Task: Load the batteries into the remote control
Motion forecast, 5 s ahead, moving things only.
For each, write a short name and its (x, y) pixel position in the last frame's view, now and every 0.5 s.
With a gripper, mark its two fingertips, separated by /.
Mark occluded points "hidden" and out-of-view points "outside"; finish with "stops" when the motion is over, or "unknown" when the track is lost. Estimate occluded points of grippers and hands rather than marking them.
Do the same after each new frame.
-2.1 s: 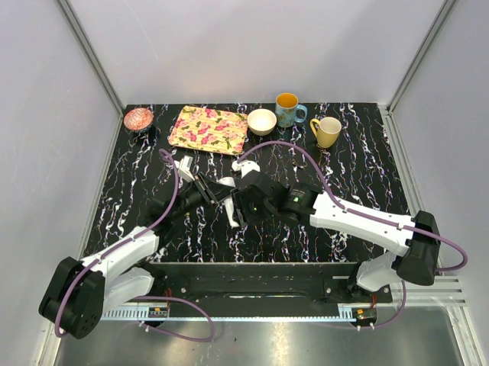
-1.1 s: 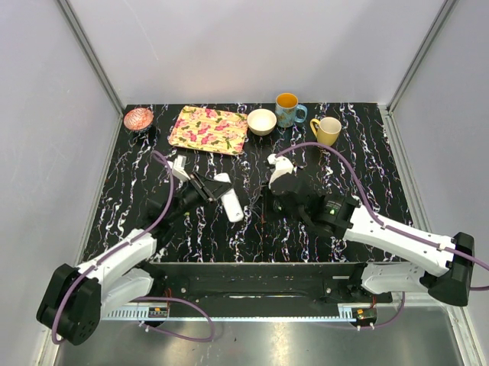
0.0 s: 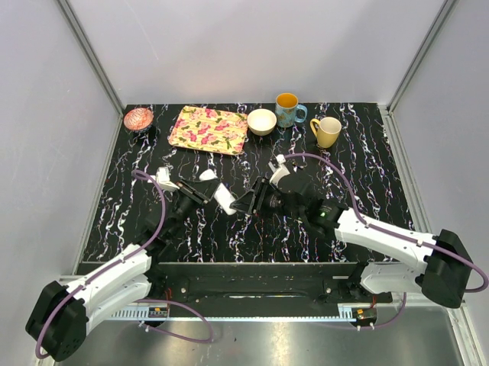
white remote control: (219, 192) (219, 192) (219, 192) (219, 193) (220, 193) (220, 193) (220, 193) (221, 194) (224, 197) stops
white battery cover: (228, 204) (228, 204) (228, 204) (228, 205) (229, 205) (229, 205) (230, 204) (231, 205) (233, 209) stops

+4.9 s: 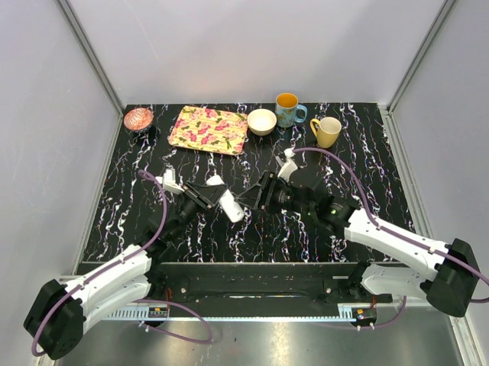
white remote control: (225, 198) (224, 197) (223, 196) (221, 194) (221, 195) (222, 197) (217, 192) stops
white battery cover: (234, 211) (232, 209) (231, 209) (230, 207) (230, 208) (230, 210) (227, 204) stops
left gripper: (226, 185)/(216, 197) (225, 183)/(215, 195) (225, 182)/(214, 194) (224, 181)/(213, 194) (223, 182)/(213, 195) (223, 184)/(213, 196) (218, 180)/(209, 192) stops
right gripper: (241, 204)/(235, 198) (235, 213)/(229, 206) (235, 213)/(227, 206) (235, 213)/(227, 205) (235, 212)/(227, 204) (236, 208)/(230, 201) (239, 205)/(233, 200) (237, 205)/(231, 200) (235, 203)/(229, 197) stops

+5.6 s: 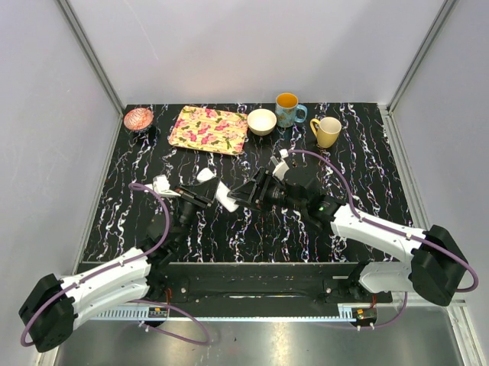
white remote control: (218, 190) (218, 190) (218, 190) (218, 190) (218, 192) (219, 193) (217, 196) (213, 199) (213, 206) (217, 213) (222, 220)
white battery cover: (228, 201) (228, 201) (228, 201) (229, 202) (233, 204) (237, 206) (254, 216) (278, 232) (294, 242) stops
left gripper: (219, 178)/(210, 191) (219, 178)/(210, 191) (219, 178)/(210, 191) (219, 178)/(210, 192) (220, 179)/(211, 193) (221, 181)/(211, 195) (219, 184)/(209, 197) (215, 187)/(206, 201) (214, 194)/(205, 206) (219, 201)/(209, 212) (225, 208)/(212, 218)
right gripper: (235, 204)/(227, 195) (235, 204)/(227, 196) (235, 204)/(227, 196) (235, 204)/(227, 196) (235, 204)/(228, 196) (236, 205)/(228, 196) (250, 212)/(243, 204) (273, 223)/(267, 216) (289, 231)/(285, 225) (289, 217)/(284, 210) (289, 202)/(283, 194)

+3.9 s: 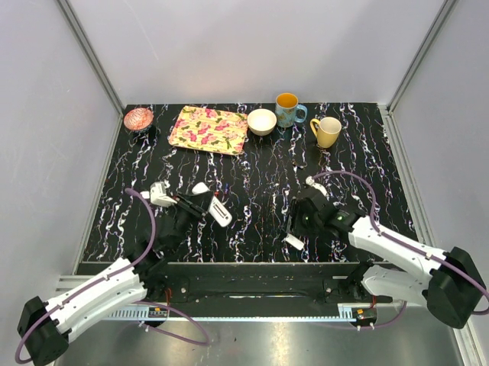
white remote control: (212, 204) (216, 212) (221, 219) (225, 219) (226, 213) (226, 217) (222, 218) stops
left gripper: (213, 192)/(204, 205) (218, 199)/(208, 211) (224, 207)/(212, 217) (230, 207)/(217, 216) (230, 200)/(218, 209) (230, 204)/(217, 213) (227, 206)/(213, 215) (227, 209)/(213, 217) stops
right gripper: (289, 234)/(286, 228) (289, 220)/(284, 213) (289, 205)/(283, 198) (290, 199)/(284, 191) (301, 192)/(295, 186) (299, 192)/(292, 185) (297, 172)/(287, 169) (299, 169)/(289, 166) (299, 170)/(289, 166) (300, 175)/(291, 172) (301, 174)/(294, 172)

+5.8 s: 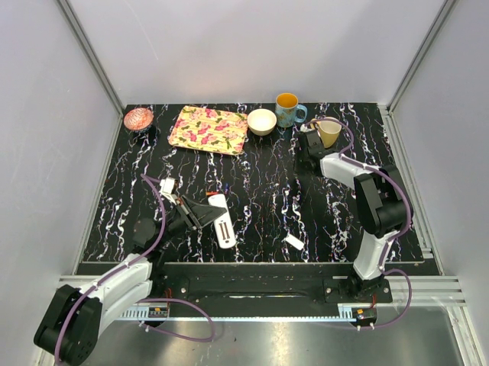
white remote control: (222, 221) (222, 221) (223, 221) (225, 220) (229, 217) (237, 216) (244, 216) stops
small black battery: (299, 167) (298, 166) (296, 165) (294, 171) (288, 186) (278, 206) (260, 221) (250, 222) stops
left gripper: (227, 210)/(212, 218) (228, 210)/(213, 218) (228, 210)/(214, 218) (230, 208)/(216, 217) (233, 205)/(220, 214) (240, 203)/(228, 212) (248, 203)/(235, 211) stops
right gripper: (300, 172)/(296, 170) (299, 171)/(295, 168) (298, 169)/(293, 167) (295, 174)/(291, 171) (290, 189)/(285, 185) (281, 209)/(275, 205) (263, 224)/(258, 221) (253, 225)/(249, 222) stops

